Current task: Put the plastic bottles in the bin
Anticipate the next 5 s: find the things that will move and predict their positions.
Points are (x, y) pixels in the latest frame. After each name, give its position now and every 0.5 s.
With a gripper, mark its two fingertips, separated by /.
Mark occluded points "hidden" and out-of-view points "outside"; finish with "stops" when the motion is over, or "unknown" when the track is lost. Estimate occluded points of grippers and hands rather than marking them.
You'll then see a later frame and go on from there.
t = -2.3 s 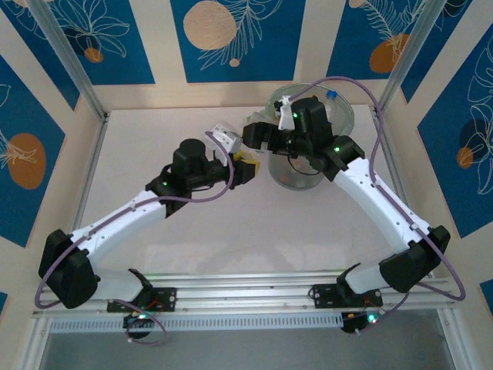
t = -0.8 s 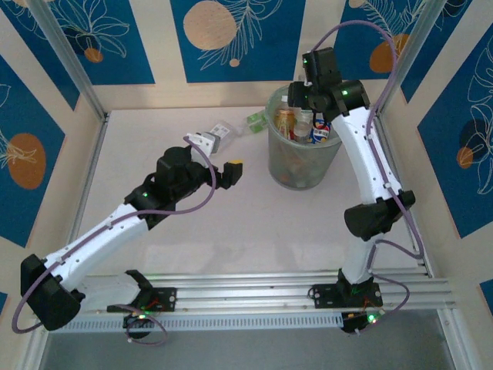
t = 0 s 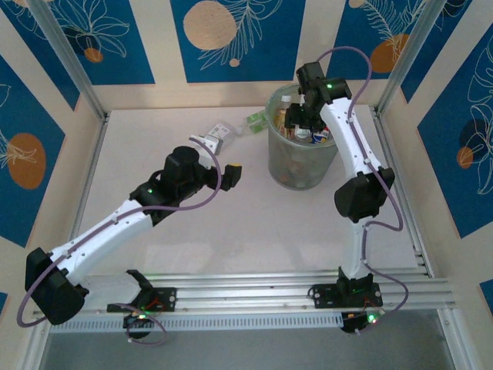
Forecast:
clear bottle with white label: (218, 137) (218, 137) (218, 137) (218, 137) (218, 137) (218, 137) (217, 137) (216, 136) (210, 134) (204, 118) (234, 102)
robot's left gripper: (211, 154)/(238, 165) (210, 154)/(237, 165) (198, 134)/(226, 140) (199, 131)/(223, 140) (202, 131)/(224, 141) (202, 134)/(222, 146) (202, 137)/(221, 149) (204, 137)/(218, 147) (198, 142)/(213, 152) (186, 124)/(205, 133) (215, 103)/(235, 118)
robot's right gripper: (292, 125)/(310, 126) (295, 111)/(317, 112) (294, 105)/(321, 107) (296, 109)/(329, 111) (291, 114)/(324, 117) (291, 114)/(324, 117) (291, 116)/(324, 119) (290, 116)/(323, 119) (293, 118)/(326, 122) (295, 121)/(328, 125) (294, 118)/(326, 122)

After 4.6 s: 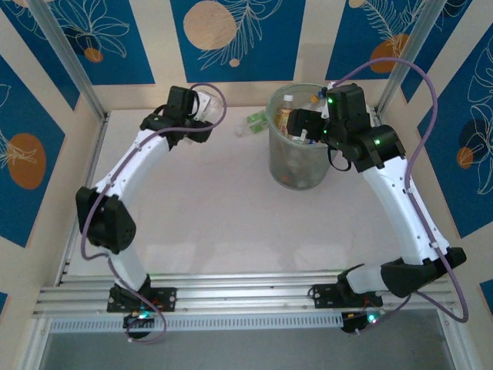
clear bottle with white label: (203, 114) (242, 99) (313, 99) (316, 107) (317, 118) (318, 130) stops
robot's left gripper: (186, 118)/(206, 128) (226, 100)/(245, 116) (292, 94)/(307, 116) (301, 105)/(313, 127) (297, 97)/(312, 126) (302, 101)/(318, 128) (267, 87)/(292, 110) (203, 86)/(232, 93) (221, 118)/(238, 119) (227, 131)/(241, 125) (231, 134)/(243, 127)
robot's right gripper: (295, 120)/(327, 124) (298, 118)/(330, 121) (342, 131)/(374, 129) (352, 133)/(385, 130) (351, 135)/(384, 132) (350, 133)/(383, 131) (330, 125)/(364, 125) (316, 117)/(351, 118) (305, 122)/(339, 122) stops

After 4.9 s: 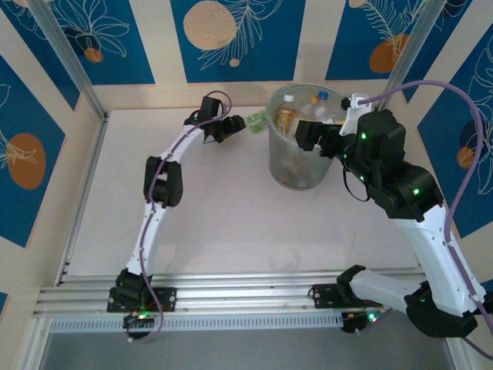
clear bottle with green label: (256, 123) (256, 123) (255, 122) (254, 121) (250, 121) (248, 120) hidden (246, 125) (246, 126) (245, 126) (235, 122)
robot's left gripper: (231, 134)/(243, 127) (234, 131)/(244, 123) (236, 131)/(245, 123) (239, 133)/(249, 128) (246, 138)/(259, 137) (239, 134)/(260, 130) (242, 136)/(264, 131) (242, 143)/(263, 137) (244, 144)/(259, 140) (247, 144)/(254, 141) (239, 143)/(245, 141)

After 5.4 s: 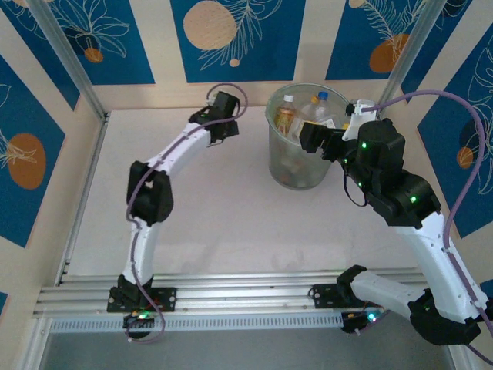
clear bottle with green label: (218, 106) (219, 92) (246, 95) (273, 99) (294, 103) (289, 111) (286, 117) stops
robot's left gripper: (222, 128)/(229, 127) (211, 119)/(219, 120) (243, 113)/(250, 114) (277, 122)/(283, 124) (281, 123)/(288, 125) (276, 118)/(289, 122) (259, 112)/(274, 117) (232, 113)/(253, 119) (215, 114)/(244, 122) (210, 116)/(240, 124) (197, 120)/(228, 126)
robot's right gripper: (309, 124)/(343, 126) (309, 125)/(344, 128) (314, 128)/(351, 132) (322, 125)/(359, 130) (321, 125)/(358, 130) (319, 125)/(357, 129) (310, 126)/(338, 128) (292, 114)/(319, 115) (275, 96)/(302, 95) (283, 105)/(303, 105) (279, 105)/(309, 103)

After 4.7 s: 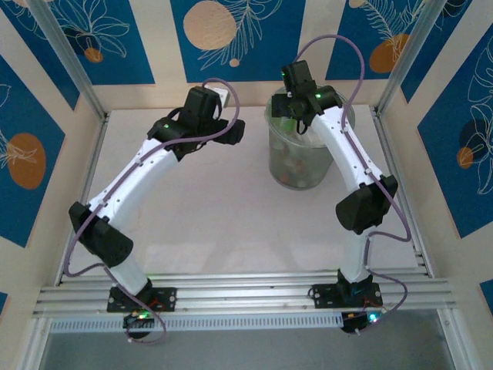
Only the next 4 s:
robot's left gripper: (207, 119)/(237, 126) (186, 127)/(217, 132) (135, 163)/(169, 161) (132, 187)/(164, 184) (126, 191)/(156, 186) (129, 187)/(158, 184) (135, 183)/(163, 182) (147, 176)/(173, 177) (150, 176)/(175, 178)
robot's right gripper: (280, 107)/(305, 106) (283, 108)/(316, 107) (324, 167)/(358, 172) (327, 190)/(359, 193) (325, 184)/(355, 186) (319, 183)/(346, 183) (313, 183)/(339, 182) (307, 174)/(332, 171) (309, 175)/(334, 174)

